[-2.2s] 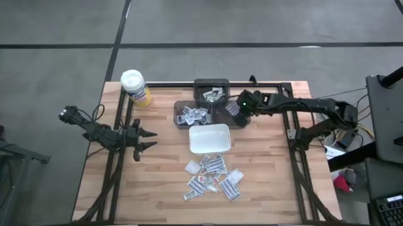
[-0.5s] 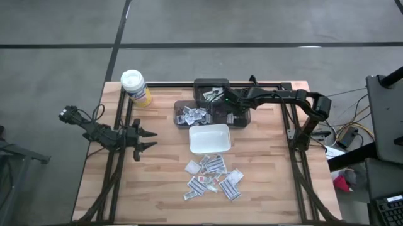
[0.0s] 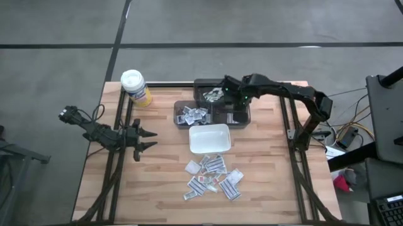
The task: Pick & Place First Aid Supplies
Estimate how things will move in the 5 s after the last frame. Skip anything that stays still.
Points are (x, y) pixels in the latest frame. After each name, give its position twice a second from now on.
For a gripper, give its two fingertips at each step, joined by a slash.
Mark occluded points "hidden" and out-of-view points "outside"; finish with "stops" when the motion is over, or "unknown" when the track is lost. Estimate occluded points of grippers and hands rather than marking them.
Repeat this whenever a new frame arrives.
robot's right gripper: (236, 109)/(236, 107) (236, 130)/(237, 129) (236, 161)/(236, 160) (232, 169)/(232, 168) (229, 174)/(230, 172) (237, 180)/(239, 177) (236, 181)/(240, 178) (239, 182)/(244, 180) (238, 181)/(243, 180) (237, 178)/(242, 178) (236, 183)/(241, 183)

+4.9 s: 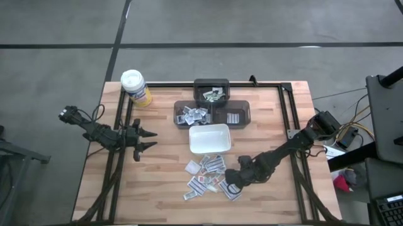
robot's right gripper: (236, 181)/(241, 181) (239, 183)/(244, 183) (240, 180)/(245, 180) (240, 179)/(244, 180) (238, 179)/(243, 179) (238, 176)/(242, 176) (238, 179)/(242, 180) (239, 177)/(243, 178) (242, 175)/(243, 175) stops

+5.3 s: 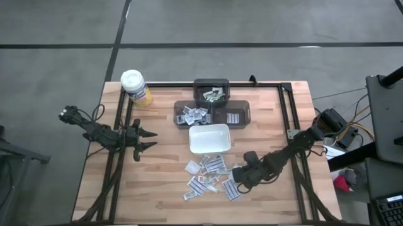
white bandage packet: (237, 174) (237, 174) (237, 174) (237, 174) (237, 173) (236, 173) (237, 173) (242, 173) (246, 173) (250, 174) (251, 175)
robot's right gripper: (242, 173)/(245, 173) (240, 174)/(244, 174) (237, 171)/(243, 171) (239, 171)/(243, 171) (241, 171)/(242, 171) (241, 169)/(241, 169) (238, 167)/(238, 167) (238, 162)/(238, 162) (252, 164)/(252, 164) (260, 168)/(260, 168) (253, 168)/(253, 168)

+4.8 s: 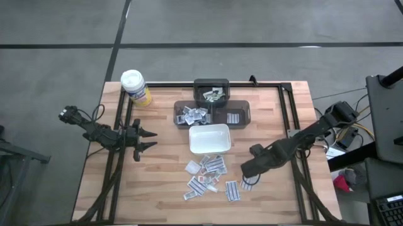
white bandage packet: (251, 176) (251, 173) (242, 153) (244, 124) (246, 108) (241, 104) (236, 106) (231, 112) (232, 109) (231, 113) (230, 116)
robot's right gripper: (254, 171)/(254, 171) (252, 165)/(252, 165) (245, 150)/(245, 150) (251, 124)/(251, 124) (253, 107)/(253, 107) (247, 102)/(247, 102) (239, 102)/(239, 102) (234, 107)/(234, 107) (235, 108)/(235, 108) (231, 111)/(231, 111) (231, 112)/(231, 112)

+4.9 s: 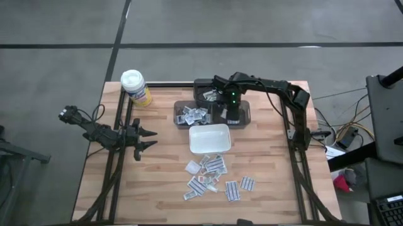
robot's right gripper: (231, 112)/(231, 112) (229, 114)/(229, 114) (236, 135)/(236, 135) (244, 164)/(244, 164) (253, 175)/(253, 175) (253, 182)/(255, 179) (252, 183)/(256, 178) (251, 183)/(254, 179) (249, 185)/(252, 181) (248, 184)/(250, 182) (252, 182)/(254, 179)

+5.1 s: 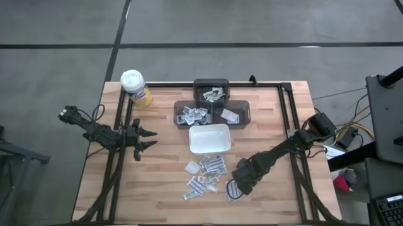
small blue-striped bandage packet: (247, 183) (247, 182) hidden (226, 168) (224, 136) (233, 119) (239, 114) (240, 111) (237, 108) (235, 109) (234, 110)
robot's right gripper: (252, 182)/(254, 180) (254, 180)/(254, 180) (253, 182)/(253, 182) (228, 167)/(228, 167) (227, 132)/(227, 132) (235, 111)/(235, 111) (247, 94)/(247, 94) (242, 97)/(242, 97) (240, 106)/(240, 106) (237, 110)/(237, 110) (236, 114)/(236, 114)

